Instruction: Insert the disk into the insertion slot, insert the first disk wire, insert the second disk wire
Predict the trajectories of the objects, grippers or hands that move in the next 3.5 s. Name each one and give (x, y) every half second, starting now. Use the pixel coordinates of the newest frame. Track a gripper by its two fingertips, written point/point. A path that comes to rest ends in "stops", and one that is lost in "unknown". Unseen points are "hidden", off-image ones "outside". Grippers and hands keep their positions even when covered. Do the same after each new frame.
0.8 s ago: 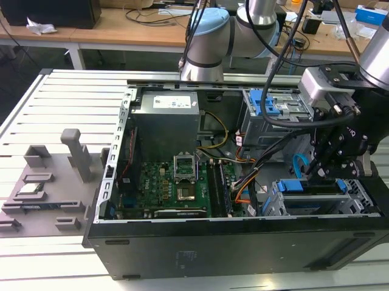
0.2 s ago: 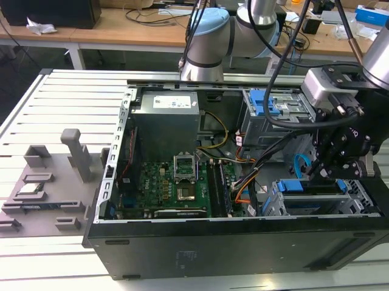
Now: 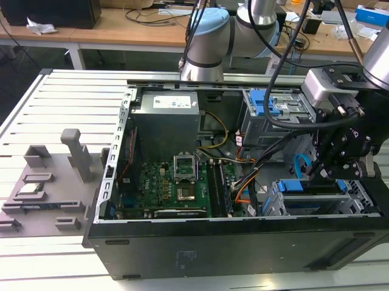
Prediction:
black two-finger gripper: (311, 180)/(318, 181) (311, 183)/(318, 183) (310, 184)/(318, 185) (310, 184)/(317, 185) (315, 174)/(323, 174) (320, 163)/(328, 163) (322, 160)/(329, 160) (323, 159)/(330, 159)

